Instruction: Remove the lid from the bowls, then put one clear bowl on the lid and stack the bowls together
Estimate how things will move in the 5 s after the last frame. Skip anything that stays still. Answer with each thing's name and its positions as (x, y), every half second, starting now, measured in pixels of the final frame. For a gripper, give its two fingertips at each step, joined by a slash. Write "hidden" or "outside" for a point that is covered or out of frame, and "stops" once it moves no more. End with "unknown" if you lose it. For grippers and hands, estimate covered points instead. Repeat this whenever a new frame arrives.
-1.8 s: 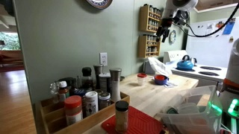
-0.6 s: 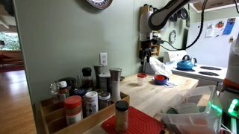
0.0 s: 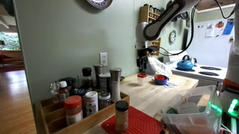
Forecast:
red lid: (142, 76) (142, 76) (142, 76) (142, 75) (141, 72) (139, 69) (139, 72) (139, 74) (140, 82) (141, 88) (141, 91)
gripper: (145, 69)/(141, 71) (145, 71)/(142, 73) (145, 73)/(142, 74) (144, 74)/(144, 74) (143, 72)/(143, 72) (140, 66)/(140, 67) (141, 72)/(140, 72) (140, 73)/(140, 73) (143, 80)/(142, 81) (143, 87)/(143, 87) (145, 85)/(141, 88)

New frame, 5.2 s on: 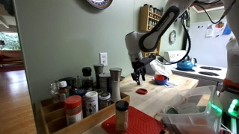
small clear bowl: (142, 80) (142, 80) (142, 80) (142, 80) (142, 78) (144, 73) (143, 69) (143, 75) (143, 84) (142, 87) (141, 87)
gripper: (143, 80)/(139, 84) (142, 70)/(136, 75) (142, 74)/(138, 77) (141, 78)/(140, 79) (140, 76)/(140, 76) (143, 72)/(143, 72) (142, 65)/(142, 66) (141, 72)/(141, 72) (143, 81)/(143, 81) (140, 84)/(140, 84) (140, 83)/(139, 84)

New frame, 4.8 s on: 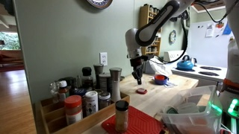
small clear bowl: (141, 81) (141, 81) (141, 81) (141, 81) (141, 81) (140, 81) (141, 76) (142, 74) (143, 74) (143, 78) (142, 82)
gripper: (140, 84)/(140, 84) (140, 78)/(136, 80) (141, 69)/(136, 72) (142, 72)/(136, 75) (140, 77)/(136, 79) (139, 79)/(138, 80) (139, 75)/(139, 75) (140, 67)/(140, 67) (143, 72)/(143, 72) (143, 76)/(143, 76) (142, 77)/(142, 78)

